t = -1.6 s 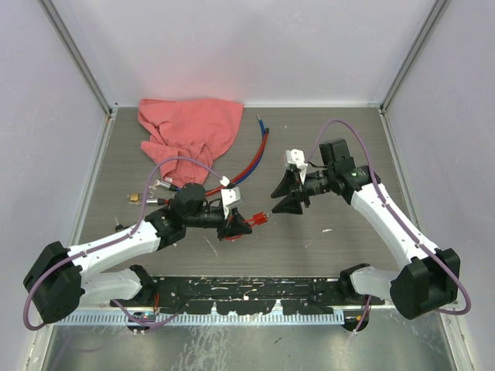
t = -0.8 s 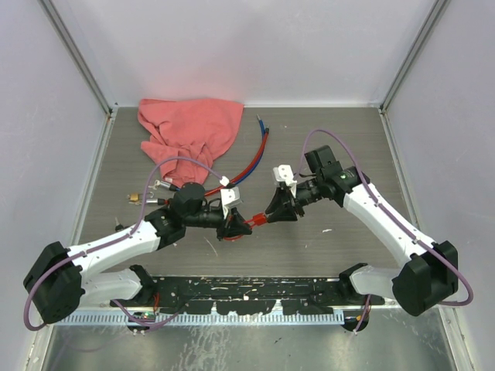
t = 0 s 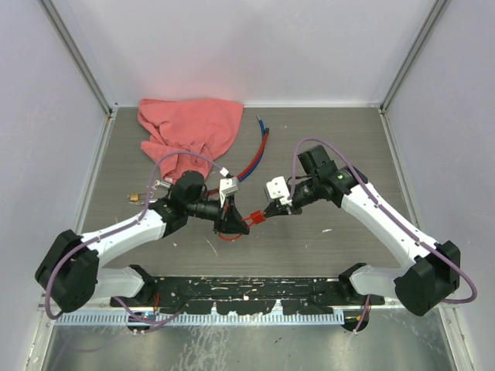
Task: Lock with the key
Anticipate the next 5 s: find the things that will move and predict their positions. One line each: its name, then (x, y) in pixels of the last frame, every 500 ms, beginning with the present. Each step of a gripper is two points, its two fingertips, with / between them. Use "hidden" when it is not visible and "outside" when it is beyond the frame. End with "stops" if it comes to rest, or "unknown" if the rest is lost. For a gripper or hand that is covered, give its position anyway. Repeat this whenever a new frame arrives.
red cable padlock: (242, 225) (241, 225) (240, 225) (241, 225) (239, 226) (240, 230) (241, 235) (240, 233) (240, 228) (238, 225) (238, 223)
small silver key: hidden hidden hidden (265, 216) (262, 219) (264, 223) (266, 228) hidden hidden hidden hidden
robot's left gripper: (249, 229)/(249, 230) (249, 226)/(249, 226) (241, 227)/(241, 228) (247, 229)/(247, 229) (241, 229)/(242, 230) (246, 239)/(247, 240) (247, 239)/(247, 240) (247, 239)/(247, 239) (247, 231)/(247, 232) (242, 227)/(242, 228) (245, 225)/(245, 226)
robot's right gripper: (265, 214)/(265, 214) (266, 212)/(266, 211) (261, 217)/(261, 216) (267, 216)/(267, 215) (268, 216)/(268, 215) (272, 231)/(267, 217) (267, 231)/(264, 224) (264, 226)/(264, 226) (263, 217)/(263, 217) (260, 216)/(260, 216) (262, 211)/(262, 211)

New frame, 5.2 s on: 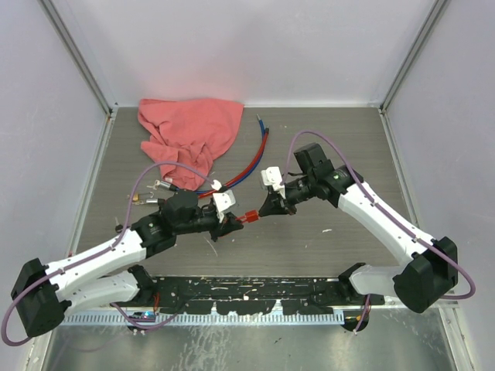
red cable padlock: (240, 222) (242, 222) (238, 221) (229, 222) (237, 210) (272, 181) (300, 164) (304, 162) stops
small silver key: hidden hidden hidden (272, 205) (288, 190) (309, 169) (321, 160) (318, 163) stops
robot's left gripper: (242, 223)/(242, 224) (246, 229)/(246, 229) (241, 220)/(241, 221) (238, 229)/(238, 230) (240, 214)/(240, 215) (282, 177)/(283, 177) (305, 164)/(305, 164) (300, 160)/(309, 156) (284, 152)/(299, 154) (244, 180)/(261, 188) (194, 202)/(212, 201)
robot's right gripper: (260, 213)/(260, 212) (263, 214)/(263, 214) (262, 211)/(262, 211) (272, 206)/(272, 206) (288, 196)/(288, 196) (311, 169)/(311, 169) (324, 159)/(324, 159) (320, 159)/(323, 160) (324, 146)/(330, 146) (322, 146)/(327, 143) (314, 166)/(321, 160)

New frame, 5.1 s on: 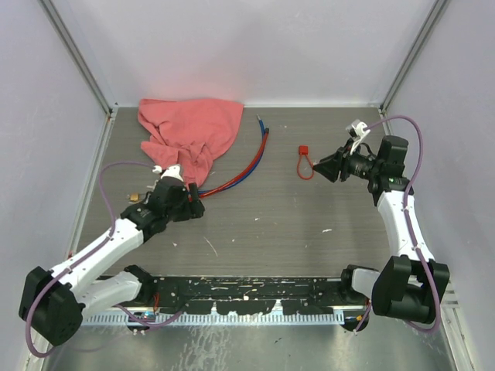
black padlock: hidden (145, 230) (145, 230) (154, 231) (171, 232) (201, 231) (252, 224) (258, 223) stops
black-headed keys: (123, 230) (123, 230) (123, 230) (133, 230) (149, 230) (179, 228) (231, 220) (236, 216) stops
robot's left gripper: (184, 210)/(203, 207) (161, 218)/(179, 214) (160, 224)/(174, 220) (161, 229)/(171, 226) (178, 226)/(179, 225) (219, 232)/(220, 231) (272, 224)/(276, 223) (264, 207)/(271, 208) (233, 206)/(245, 210) (231, 212)/(242, 211) (226, 204)/(238, 204)
robot's right gripper: (314, 166)/(321, 161) (315, 168)/(321, 162) (314, 168)/(321, 162) (314, 168)/(321, 163) (314, 168)/(321, 163) (314, 168)/(321, 163) (314, 168)/(321, 163) (314, 169)/(321, 163) (313, 169)/(319, 164) (311, 170)/(317, 164) (280, 193)/(285, 182)

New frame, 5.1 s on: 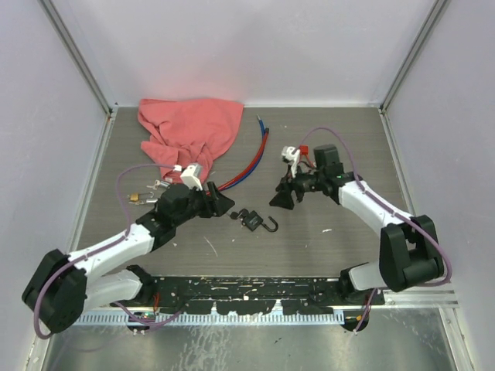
black padlock: (258, 223) (258, 223) (259, 222) (260, 221) (261, 221) (262, 219) stops
black-headed keys: (237, 216) (237, 216) (237, 216) (237, 216) (237, 216) (237, 216) (242, 213) (248, 209) (247, 211) (247, 213) (247, 215)
robot's left gripper: (219, 201)/(232, 201) (199, 201)/(213, 200) (191, 204)/(206, 202) (191, 205)/(205, 204) (191, 206)/(205, 205) (192, 207)/(206, 205) (206, 204)/(219, 209) (229, 204)/(238, 230) (248, 207)/(249, 235) (256, 209)/(255, 232) (261, 209)/(260, 224)
robot's right gripper: (270, 203)/(276, 190) (250, 227)/(257, 209) (251, 231)/(259, 213) (253, 228)/(260, 212) (254, 228)/(262, 210) (256, 226)/(263, 212) (264, 216)/(270, 204) (263, 220)/(265, 209) (262, 223)/(262, 212) (263, 226)/(261, 215) (263, 227)/(261, 216)

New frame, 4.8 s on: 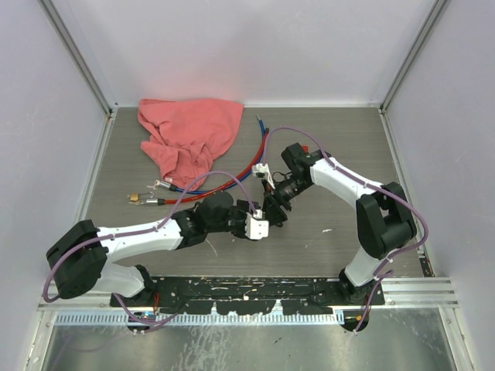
black padlock: (265, 217) (265, 218) (256, 228) (248, 229) (251, 222) (258, 218) (259, 216) (259, 214) (259, 213) (258, 212) (255, 209)
black-headed keys: (247, 214) (247, 216) hidden hidden hidden hidden hidden hidden hidden (242, 229) (236, 219)
robot's left gripper: (260, 209)/(260, 226) (260, 212)/(260, 223) (256, 216)/(256, 226) (242, 223)/(245, 233) (237, 216)/(242, 223) (244, 213)/(249, 220) (246, 212)/(251, 219) (246, 211)/(251, 218) (246, 210)/(251, 217) (241, 200)/(253, 216) (237, 197)/(247, 209)
robot's right gripper: (263, 226)/(261, 216) (263, 228)/(262, 217) (265, 225)/(263, 213) (268, 220)/(265, 205) (274, 227)/(269, 206) (273, 223)/(269, 209) (270, 216)/(270, 215) (270, 215)/(270, 214) (270, 215)/(270, 214) (271, 213)/(271, 211) (270, 209)/(270, 207)

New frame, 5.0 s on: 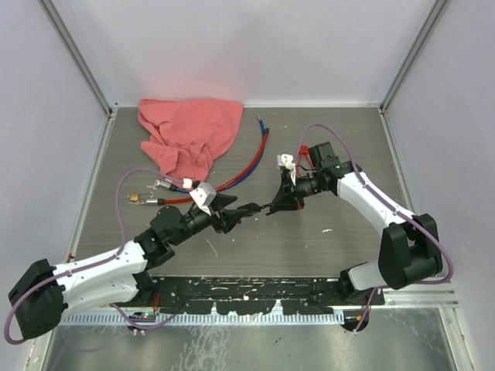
black padlock: (255, 209) (255, 209) (255, 209) (255, 209) (256, 209) (257, 210) (262, 210) (263, 211) (263, 216) (263, 221) (264, 222)
black-headed keys: (235, 218) (237, 220) (240, 221) (237, 221) (238, 220) (240, 220) (244, 218) (245, 220) (242, 227) (243, 233) (244, 234)
robot's left gripper: (238, 198)/(247, 209) (241, 193)/(246, 197) (253, 206)/(255, 208) (261, 222)/(263, 225) (236, 189)/(245, 193) (245, 201)/(250, 202) (255, 220)/(259, 220) (241, 206)/(253, 217) (241, 203)/(252, 224) (259, 218)/(263, 237) (263, 219)/(266, 228)
robot's right gripper: (270, 209)/(270, 207) (270, 209)/(270, 207) (270, 209)/(270, 207) (270, 208)/(270, 207) (271, 208)/(271, 207) (271, 208)/(271, 207) (271, 207)/(271, 206) (271, 208)/(271, 206) (273, 214)/(273, 213) (272, 219)/(272, 218) (272, 220)/(272, 218)

